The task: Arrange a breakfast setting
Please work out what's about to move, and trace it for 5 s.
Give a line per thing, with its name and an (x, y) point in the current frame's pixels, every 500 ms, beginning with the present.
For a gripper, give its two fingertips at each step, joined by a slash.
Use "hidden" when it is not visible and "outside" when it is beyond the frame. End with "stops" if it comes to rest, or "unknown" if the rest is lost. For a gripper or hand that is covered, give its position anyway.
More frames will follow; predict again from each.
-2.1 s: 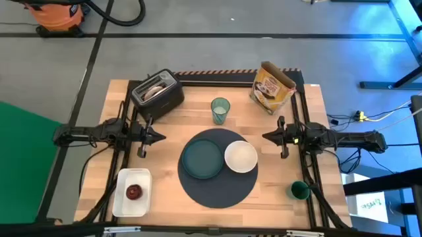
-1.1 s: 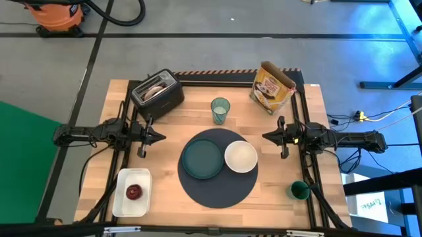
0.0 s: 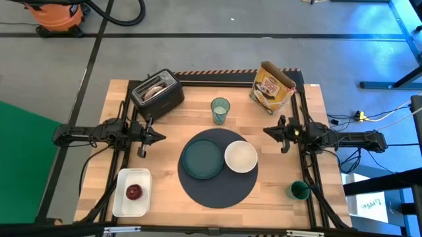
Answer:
yellow cereal box: (272, 88) (272, 88) (272, 88) (272, 88) (272, 88) (272, 88) (272, 88) (272, 88) (272, 88) (273, 87) (270, 77)
robot's left gripper: (166, 138)/(166, 138) (166, 137)/(166, 137) (148, 110)/(148, 110) (152, 97)/(152, 97) (159, 86)/(159, 86) (180, 96)/(182, 99) (188, 97)/(190, 103) (192, 93)/(196, 101) (192, 97)/(195, 105) (197, 102)/(200, 110) (203, 93)/(206, 101)
robot's right gripper: (263, 130)/(263, 130) (264, 122)/(264, 122) (274, 107)/(274, 107) (265, 102)/(266, 101) (270, 92)/(272, 90) (278, 85)/(292, 78) (276, 81)/(291, 73) (279, 86)/(293, 78) (275, 88)/(287, 81) (278, 86)/(278, 85) (285, 78)/(285, 78)

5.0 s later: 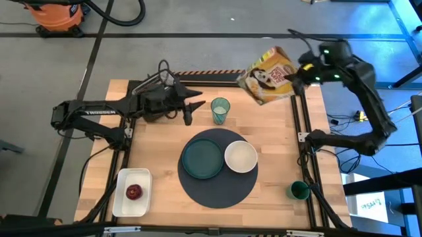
yellow cereal box: (270, 77) (268, 79) (257, 84) (245, 88) (243, 79) (243, 65) (243, 52) (243, 53) (251, 76) (253, 103) (252, 120)
robot's left gripper: (203, 93)/(206, 101) (206, 76)/(208, 85) (225, 75)/(228, 93) (224, 85)/(226, 96) (219, 79)/(220, 83) (217, 68)/(217, 73) (220, 64)/(220, 69) (222, 66)/(223, 73) (216, 74)/(218, 85) (211, 77)/(213, 90) (210, 85)/(212, 99)
robot's right gripper: (285, 78)/(285, 78) (294, 78)/(294, 78) (272, 86)/(272, 86) (264, 85)/(264, 85) (278, 69)/(278, 61) (263, 86)/(262, 70) (240, 92)/(240, 76) (240, 91)/(240, 81) (271, 96)/(273, 86) (282, 119)/(282, 110) (279, 126)/(278, 117)

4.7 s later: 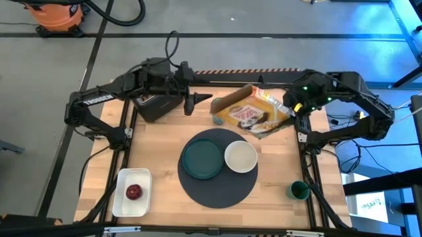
yellow cereal box: (253, 111) (251, 125) (256, 132) (261, 137) (264, 132) stops
robot's right gripper: (282, 125)/(281, 115) (281, 126)/(279, 116) (285, 123)/(281, 114) (289, 117)/(285, 109) (292, 113)/(287, 105) (290, 116)/(285, 108) (286, 109)/(281, 103) stops

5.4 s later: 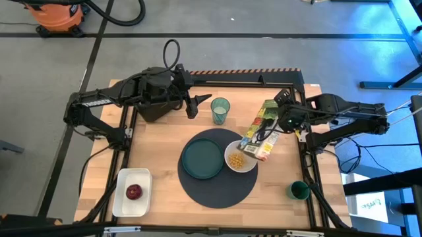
yellow cereal box: (262, 130) (262, 129) (263, 129) (263, 131) (264, 131) (266, 130) (269, 128) (258, 105) (272, 70) (261, 77) (251, 84)
robot's left gripper: (207, 81)/(212, 94) (207, 81)/(212, 94) (207, 82)/(212, 95) (209, 84)/(215, 97) (210, 84)/(215, 97) (210, 85)/(215, 98) (211, 86)/(216, 100) (211, 93)/(216, 107) (214, 84)/(219, 99) (223, 72)/(228, 85) (230, 72)/(232, 84)
robot's right gripper: (285, 110)/(279, 103) (285, 109)/(280, 102) (286, 112)/(280, 105) (286, 111)/(281, 104) (287, 112)/(282, 105) (290, 116)/(287, 108) (295, 115)/(292, 106) (281, 110)/(281, 100) (265, 100)/(265, 92) (258, 102)/(258, 95) (251, 106)/(252, 98)

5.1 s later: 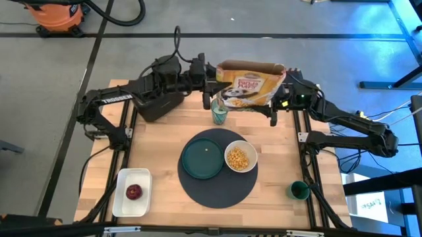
yellow cereal box: (249, 85) (245, 92) (243, 95) (259, 88) (264, 95) (265, 99) stops
robot's left gripper: (230, 73)/(232, 82) (228, 86)/(228, 86) (231, 87)/(231, 88) (221, 75)/(223, 84) (206, 73)/(211, 83) (197, 81)/(201, 91) (194, 78)/(198, 88) (199, 68)/(205, 78) (203, 68)/(210, 77) (175, 80)/(183, 88) (154, 86)/(159, 90)
robot's right gripper: (251, 107)/(251, 99) (255, 99)/(256, 86) (255, 89)/(255, 87) (268, 84)/(268, 84) (271, 92)/(271, 92) (269, 99)/(270, 98) (273, 96)/(278, 91) (277, 89)/(282, 83) (275, 95)/(278, 88) (278, 94)/(277, 88) (264, 89)/(264, 84)

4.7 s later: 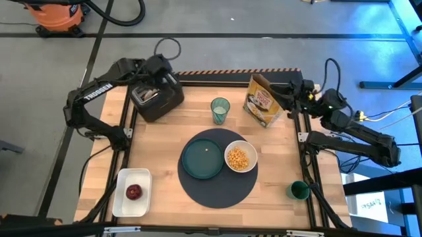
bagel half: (154, 93) (154, 93) (163, 102) (172, 110) (181, 118) (199, 140) (203, 147) (203, 149) stops
robot's left gripper: (160, 80)/(167, 87) (152, 89)/(156, 93) (149, 92)/(152, 94) (153, 85)/(153, 85) (176, 113)/(176, 113) (195, 137)/(195, 137) (199, 141)/(200, 143) (185, 140)/(188, 145) (157, 166)/(159, 174) (135, 184)/(136, 192) (134, 187)/(134, 194)
robot's right gripper: (271, 92)/(270, 86) (263, 88)/(263, 83) stops

